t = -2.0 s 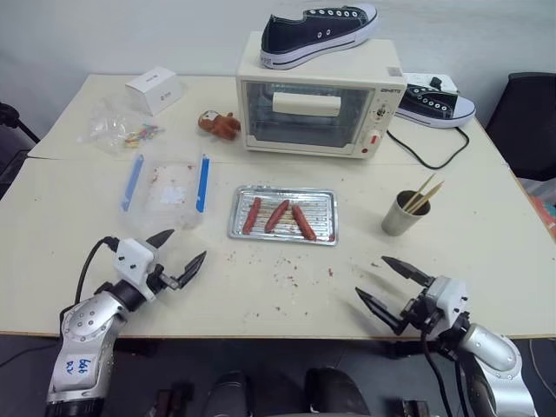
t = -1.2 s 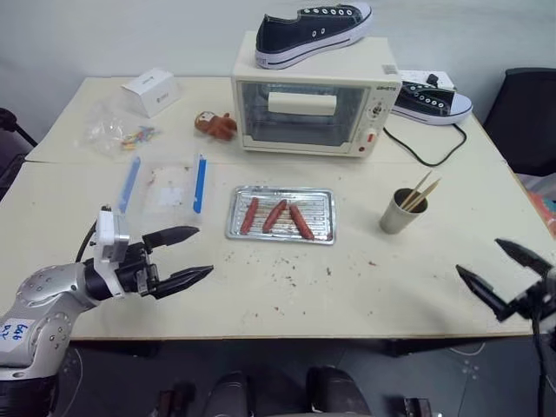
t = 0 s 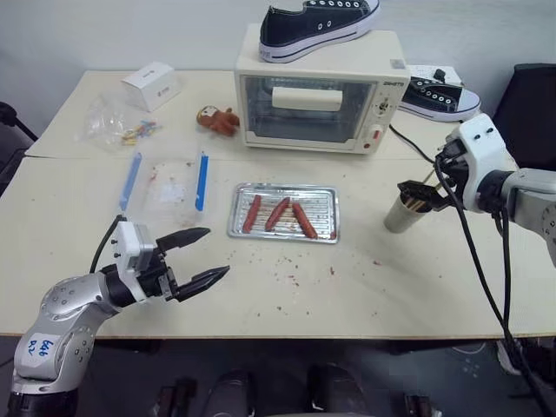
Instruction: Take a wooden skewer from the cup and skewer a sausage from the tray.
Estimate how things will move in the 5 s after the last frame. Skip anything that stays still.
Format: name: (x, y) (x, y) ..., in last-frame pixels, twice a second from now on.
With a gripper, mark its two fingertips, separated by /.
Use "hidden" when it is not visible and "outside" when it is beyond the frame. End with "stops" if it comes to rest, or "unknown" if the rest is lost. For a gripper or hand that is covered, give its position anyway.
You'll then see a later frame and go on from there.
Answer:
wooden skewer: (413, 196) (414, 197) (409, 196) (408, 196) (409, 195) (411, 123) (373, 79) (321, 126) (281, 157) (241, 173) (158, 232)
left gripper: (211, 229)/(230, 267) (210, 228)/(231, 265) (210, 227)/(231, 264) (211, 226)/(232, 262) (212, 224)/(234, 261) (219, 215)/(240, 250) (237, 189)/(257, 222) (266, 163)/(284, 187) (278, 154)/(286, 164) (236, 173)/(240, 178) (160, 226)/(164, 230)
right gripper: (398, 185)/(437, 163) (397, 187)/(433, 167) (412, 182)/(412, 178) (405, 182)/(414, 176) (397, 182)/(404, 178) (414, 101)/(419, 97) (394, 46)/(396, 41) (339, 99)/(341, 95) (311, 143)/(314, 137) (337, 206)/(346, 190) (357, 260)/(371, 232)

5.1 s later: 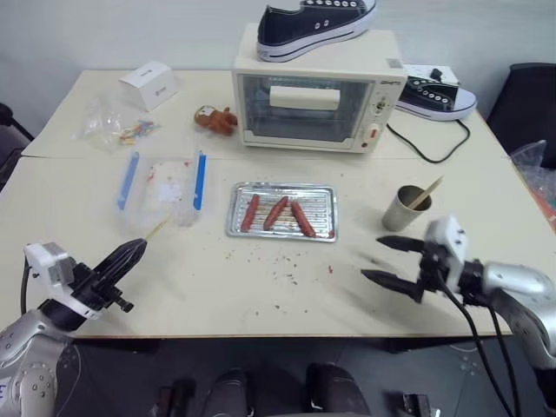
wooden skewer: (139, 246) (156, 240) (163, 239) (165, 237) (171, 236) (176, 235) (176, 235) (176, 235) (178, 237) (190, 247) (220, 255)
red sausage: (302, 219) (304, 219) (300, 219) (300, 220) (299, 219) (299, 219) (299, 218) (297, 220) (299, 220) (303, 221) (297, 235)
left gripper: (143, 239)/(147, 242) (161, 234)/(164, 237) (167, 233)/(170, 237) (169, 232)/(172, 235) (175, 231)/(178, 234) (181, 229)/(183, 234) (180, 230)/(182, 234) (180, 229)/(182, 234) (181, 231)/(184, 236) (195, 242)/(197, 247) (224, 250)/(226, 256)
right gripper: (361, 271)/(376, 240) (293, 227)/(313, 202) (287, 225)/(304, 207) (290, 223)/(301, 210) (292, 223)/(301, 212) (295, 223)/(301, 213) (282, 227)/(296, 208) (289, 224)/(295, 213) (290, 224)/(296, 214) (294, 225)/(297, 215) (287, 242)/(288, 230)

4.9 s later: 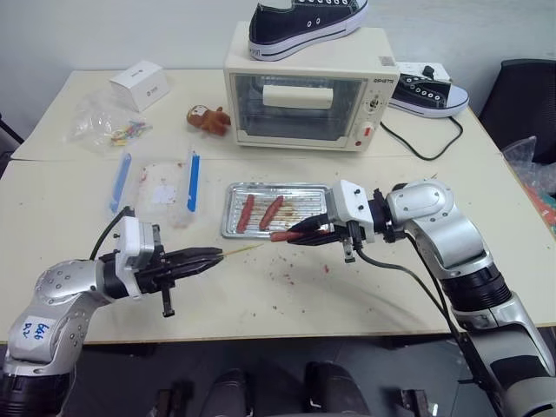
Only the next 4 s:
wooden skewer: (218, 255) (222, 254) (226, 254) (234, 253) (246, 251) (228, 244) (147, 187) (152, 180) (182, 196)
red sausage: (297, 235) (296, 237) (295, 240) (294, 241) (285, 244) (263, 235) (172, 162) (162, 158) (186, 177)
left gripper: (222, 250)/(223, 257) (227, 250)/(229, 256) (230, 249)/(232, 255) (238, 249)/(240, 255) (250, 246)/(252, 252) (231, 239)/(233, 246) (149, 183)/(153, 187) (138, 165)/(150, 170) (145, 166)/(169, 175)
right gripper: (287, 242)/(288, 230) (286, 244)/(286, 233) (284, 247)/(285, 235) (282, 248)/(283, 237) (275, 251)/(274, 240) (289, 262)/(282, 222) (341, 228)/(359, 182) (344, 227)/(367, 179) (341, 234)/(365, 186)

